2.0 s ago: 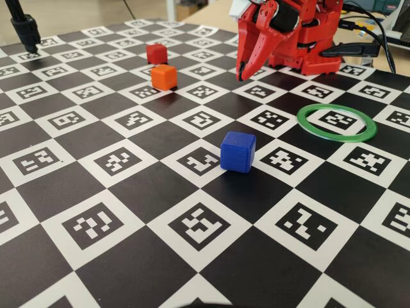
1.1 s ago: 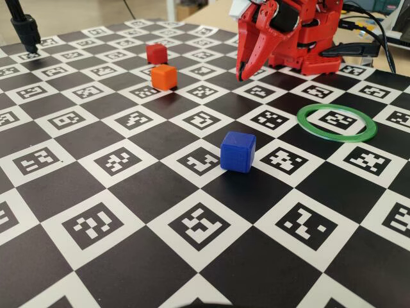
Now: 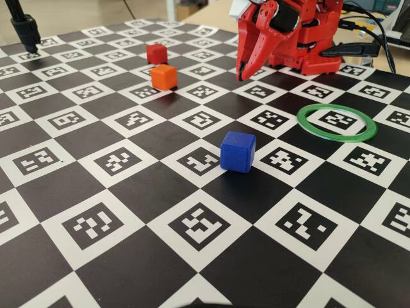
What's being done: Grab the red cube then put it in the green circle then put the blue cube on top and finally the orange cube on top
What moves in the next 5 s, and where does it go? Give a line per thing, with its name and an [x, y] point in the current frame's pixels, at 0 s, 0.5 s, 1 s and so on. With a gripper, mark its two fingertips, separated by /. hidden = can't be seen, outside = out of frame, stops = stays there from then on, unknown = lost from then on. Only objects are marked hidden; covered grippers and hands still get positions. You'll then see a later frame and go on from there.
red robot gripper: [243, 80]/[239, 80] [243, 80]/[239, 80] [243, 80]/[239, 80] [243, 80]/[239, 80] [243, 80]/[239, 80] [245, 80]/[240, 80] [240, 56]/[236, 56] [234, 25]/[231, 26] outside outside [147, 10]/[155, 12]

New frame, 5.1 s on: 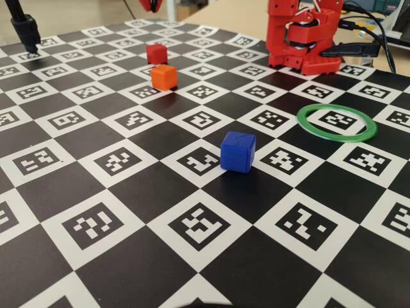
red cube: [157, 54] [157, 54] [157, 54] [157, 54] [157, 54] [157, 54] [157, 54] [158, 54] [160, 53] [154, 23] [158, 1]
red robot gripper: [147, 10]/[155, 12] [129, 30]/[162, 27] [130, 43]/[167, 39] [130, 49]/[166, 46] [131, 55]/[168, 53] [132, 61]/[171, 59] [134, 61]/[170, 59] [145, 62]/[170, 59] [147, 61]/[170, 57] [141, 32]/[165, 28] [142, 10]/[168, 6]

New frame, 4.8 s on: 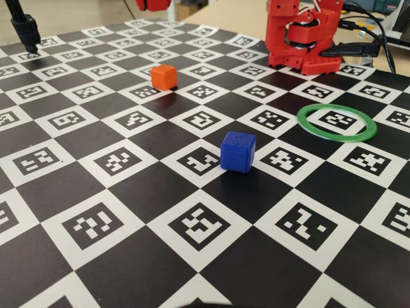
red cube: [158, 1] hidden [304, 0] [334, 30] [365, 61] [354, 77] [348, 88] [347, 94] [348, 98] [350, 101] [346, 106]
red robot gripper: [142, 10]/[168, 6] outside [286, 11]/[307, 4] [316, 44]/[336, 37] [345, 78]/[365, 69] [335, 93]/[356, 84] [330, 103]/[350, 94] [329, 110]/[349, 100] [331, 113]/[350, 103] [333, 116]/[352, 106] [330, 121]/[349, 110]

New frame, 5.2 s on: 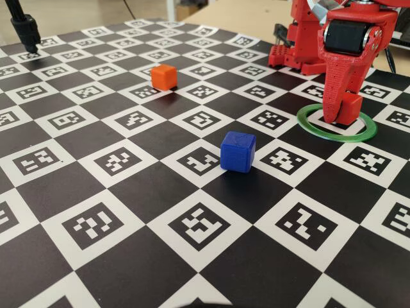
red robot gripper: [329, 123]/[347, 112] [327, 124]/[345, 114] [324, 125]/[343, 115] [322, 125]/[342, 115] [320, 126]/[342, 114] [316, 127]/[344, 112] [315, 124]/[343, 109] [321, 115]/[348, 96] [325, 91]/[354, 76] [320, 52]/[354, 44] [294, 54]/[334, 44]

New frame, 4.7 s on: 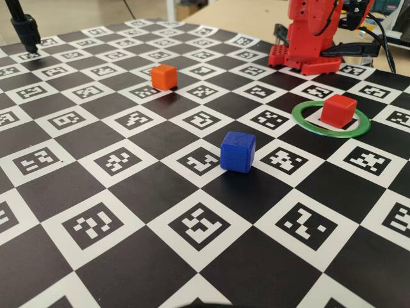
blue cube: [238, 152] [238, 152] [238, 152] [238, 152] [238, 152] [238, 152] [238, 152] [238, 152] [238, 152] [238, 152] [244, 142]
red robot gripper: [316, 35]/[352, 29] [279, 68]/[322, 55] [242, 100]/[292, 80] [217, 131]/[273, 106] [201, 161]/[261, 131] [194, 176]/[255, 144] [191, 180]/[250, 148] [201, 187]/[247, 150] [217, 195]/[245, 151] [227, 196]/[244, 152] [236, 178]/[248, 144]

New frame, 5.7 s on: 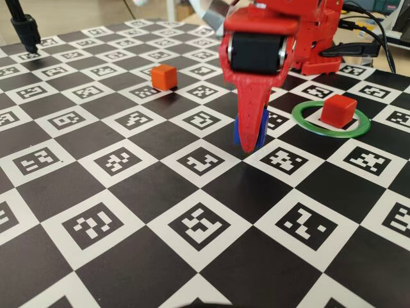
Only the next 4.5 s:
blue cube: [251, 128] [267, 60] [276, 20] hidden hidden [333, 11] [329, 43] [333, 57] [340, 65] [346, 73]
red robot gripper: [248, 153]/[254, 133] [259, 83]/[270, 68] [266, 40]/[280, 30] outside outside [317, 28]/[337, 18] [315, 59]/[333, 49] [320, 74]/[337, 63] [328, 82]/[343, 71] [336, 90]/[349, 79]

